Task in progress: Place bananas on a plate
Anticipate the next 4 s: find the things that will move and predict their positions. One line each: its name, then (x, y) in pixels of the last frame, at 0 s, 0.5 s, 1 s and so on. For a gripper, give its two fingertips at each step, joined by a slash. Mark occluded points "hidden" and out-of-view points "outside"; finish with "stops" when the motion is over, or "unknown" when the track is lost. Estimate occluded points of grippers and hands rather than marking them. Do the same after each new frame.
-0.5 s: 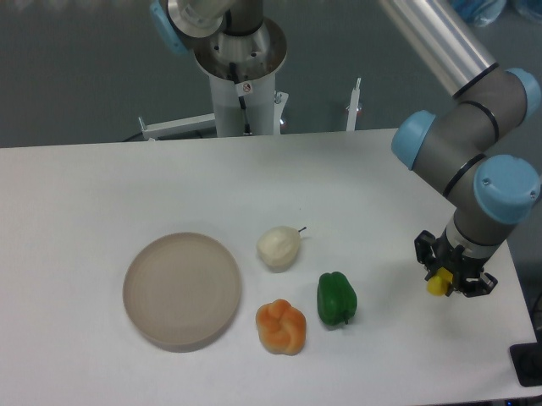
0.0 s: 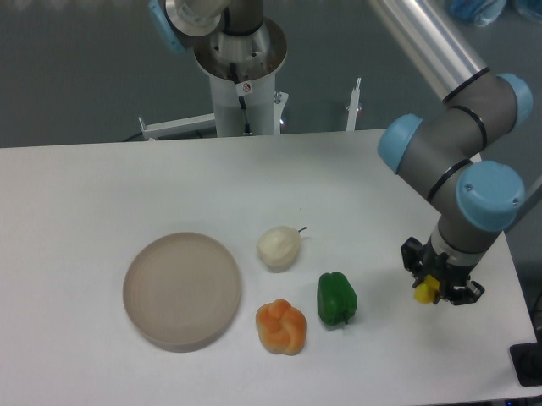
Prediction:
yellow banana: (440, 270) (366, 271) (292, 272) (229, 274) (210, 275) (207, 274) (209, 288) stops
gripper: (428, 294)/(425, 292) (345, 308)/(342, 306) (257, 307)/(254, 304) (201, 303)/(196, 300) (198, 307)/(193, 304) (195, 304)/(183, 298) (209, 311)/(166, 291) (279, 304)/(232, 286) (416, 274)/(372, 246)

